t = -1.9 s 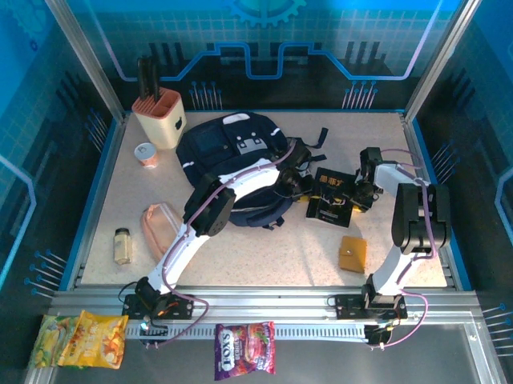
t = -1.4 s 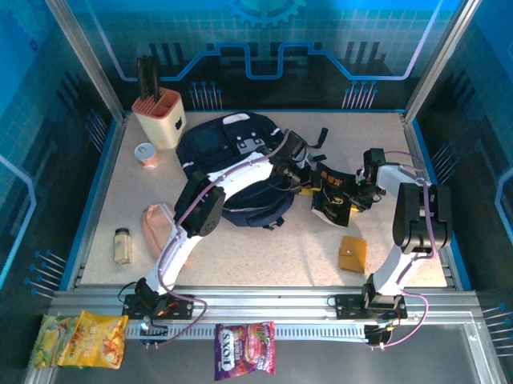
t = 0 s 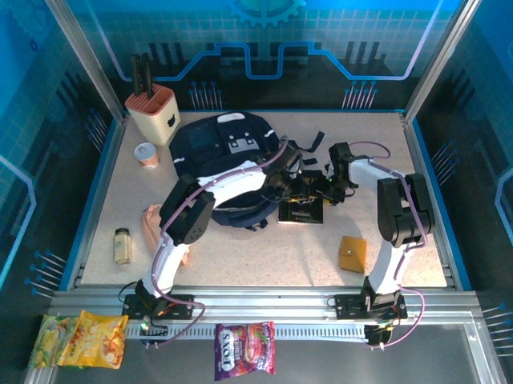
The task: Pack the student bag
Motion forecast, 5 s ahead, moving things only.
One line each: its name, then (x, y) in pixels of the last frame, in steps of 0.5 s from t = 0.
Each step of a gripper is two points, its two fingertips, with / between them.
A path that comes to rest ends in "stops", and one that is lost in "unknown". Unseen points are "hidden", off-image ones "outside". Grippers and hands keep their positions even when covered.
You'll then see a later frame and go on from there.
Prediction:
black book with gold lettering: (301, 197) (300, 196) (300, 194) (306, 187) (296, 178) (286, 175) (287, 174) (272, 157) (257, 144) (259, 145) (284, 150)
robot's left gripper: (300, 198)/(305, 198) (296, 203)/(298, 203) (296, 203)/(299, 203) (290, 181)/(306, 179) (266, 177)/(285, 167) (271, 177)/(282, 165) (272, 172)/(276, 168) (263, 158)/(265, 156) (247, 147)/(248, 144) (242, 142)/(243, 140) (238, 152)/(242, 144)
robot's right gripper: (311, 197)/(321, 201) (311, 198)/(318, 201) (316, 197)/(316, 197) (321, 186)/(321, 186) (312, 173)/(312, 174) (302, 172)/(302, 172) (306, 178)/(306, 178) (303, 167)/(314, 180) (274, 156)/(277, 178) (269, 150)/(269, 169) (275, 151)/(275, 153)

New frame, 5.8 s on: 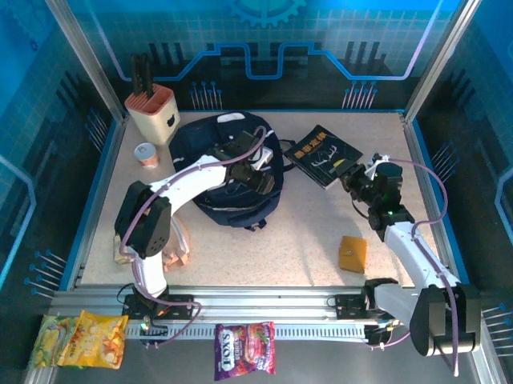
black book with gold lettering: (323, 156) (328, 163) (334, 169) (328, 176) (299, 176) hidden hidden hidden hidden hidden hidden
navy blue backpack: (227, 168) (227, 168) (228, 168) (236, 170) (250, 174) (256, 176) (258, 174) (260, 170) stops
robot's left gripper: (251, 177)/(267, 185) (244, 180)/(257, 192) (250, 182)/(254, 186) (257, 158)/(257, 159) (268, 145)/(268, 145) (275, 143)/(276, 143) (281, 143)/(281, 143) (294, 153)/(304, 156) (233, 168)/(249, 164) (207, 197)/(218, 185) (219, 190)/(222, 185)
robot's right gripper: (337, 164)/(338, 167) (342, 171)/(343, 174) (348, 175)/(349, 178) (346, 187)/(347, 190) (311, 182)/(312, 185) (281, 162)/(282, 165) (282, 170)/(289, 186) (331, 180)/(344, 198) (321, 175)/(341, 188) (297, 182)/(318, 192) (283, 199)/(304, 209)

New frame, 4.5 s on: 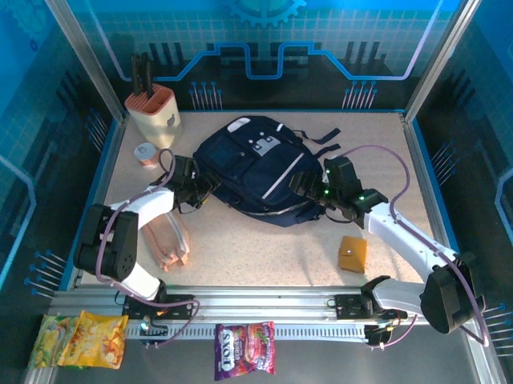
navy blue backpack: (260, 170) (261, 168) (262, 161) (266, 158) (268, 158) (268, 157) (268, 157) (270, 157) (270, 156) (272, 158) (278, 160)
robot's left gripper: (208, 197)/(218, 184) (219, 190)/(222, 184) (227, 181)/(228, 181) (232, 180)/(233, 180) (233, 180)/(234, 180) (234, 178)/(234, 177) (234, 177)/(234, 176) (236, 177)/(236, 176) (235, 175)/(235, 174) (237, 173)/(237, 173) (242, 159)/(246, 154)
robot's right gripper: (295, 183)/(317, 193) (284, 200)/(304, 210) (291, 176)/(309, 182) (283, 185)/(305, 185) (242, 203)/(252, 201) (243, 192)/(250, 191) (249, 190)/(251, 190) (291, 200)/(294, 200) (293, 200)/(297, 200) (316, 199)/(318, 199) (289, 213)/(289, 213)

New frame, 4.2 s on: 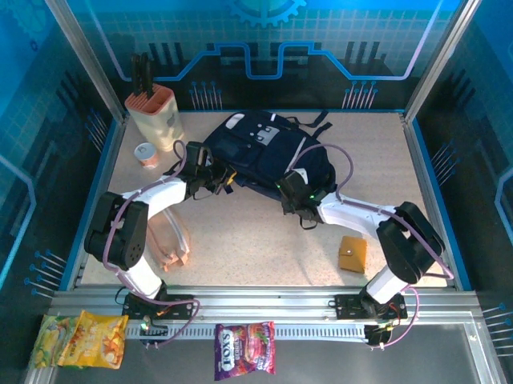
navy blue backpack: (269, 156) (275, 159) (280, 162) (283, 163) (283, 164) (284, 164) (285, 161) (275, 156) (268, 155) stops
robot's left gripper: (235, 175)/(235, 174) (241, 170)/(241, 169) (232, 159)/(240, 152) (227, 181)/(235, 170) (239, 184)/(240, 182) (239, 186)/(239, 186) (238, 179)/(238, 179) (211, 174)/(220, 162) (210, 184)/(219, 172) (223, 185)/(227, 181) (223, 184)/(224, 184)
robot's right gripper: (295, 199)/(296, 199) (314, 202)/(314, 202) (262, 208)/(262, 208) (241, 200)/(241, 200) (243, 201)/(243, 201) (270, 210)/(271, 210) (311, 204)/(311, 204) (270, 196)/(271, 196) (237, 197)/(237, 197) (236, 198)/(236, 197) (259, 205)/(259, 205)

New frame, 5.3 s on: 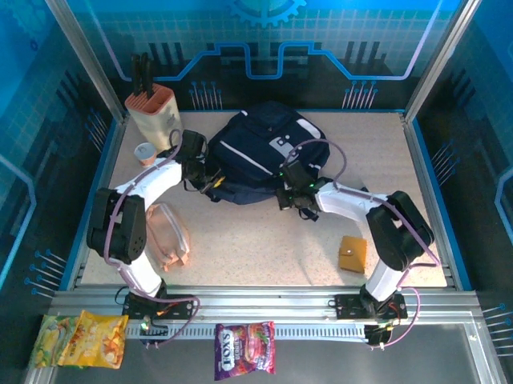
robot's left gripper: (220, 181)/(221, 180) (223, 185)/(225, 184) (229, 175)/(249, 173) (256, 172)/(268, 187) (264, 182)/(268, 191) (264, 180)/(269, 189) (264, 179)/(269, 188) (264, 183)/(264, 183) (264, 173)/(264, 174) stops
robot's right gripper: (286, 197)/(286, 197) (301, 187)/(308, 187) (313, 180)/(331, 183) (318, 181)/(336, 188) (318, 181)/(334, 189) (311, 182)/(326, 190) (309, 176)/(323, 184) (307, 169)/(321, 177) (295, 156)/(304, 161) (290, 158)/(299, 163) (291, 172)/(295, 174)

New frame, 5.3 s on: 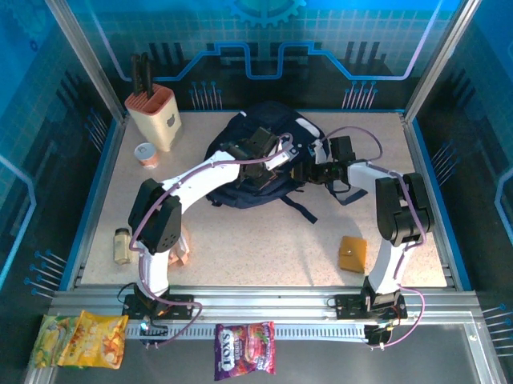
robot's left gripper: (264, 174)/(265, 175) (264, 174)/(265, 175) (264, 174)/(264, 174) (265, 174)/(265, 174) (267, 173)/(268, 173) (267, 172)/(267, 172) (275, 168)/(276, 168) (276, 167)/(277, 167) (276, 165)/(277, 166) (275, 166)/(277, 167) (260, 181)/(271, 181)
robot's right gripper: (292, 175)/(299, 176) (287, 176)/(294, 175) (289, 178)/(292, 177) (282, 183)/(284, 183) (280, 185)/(286, 185) (279, 187)/(280, 186) (270, 196)/(275, 197) (294, 171)/(300, 180) (288, 164)/(291, 171) (286, 166)/(288, 170) (286, 166)/(287, 169)

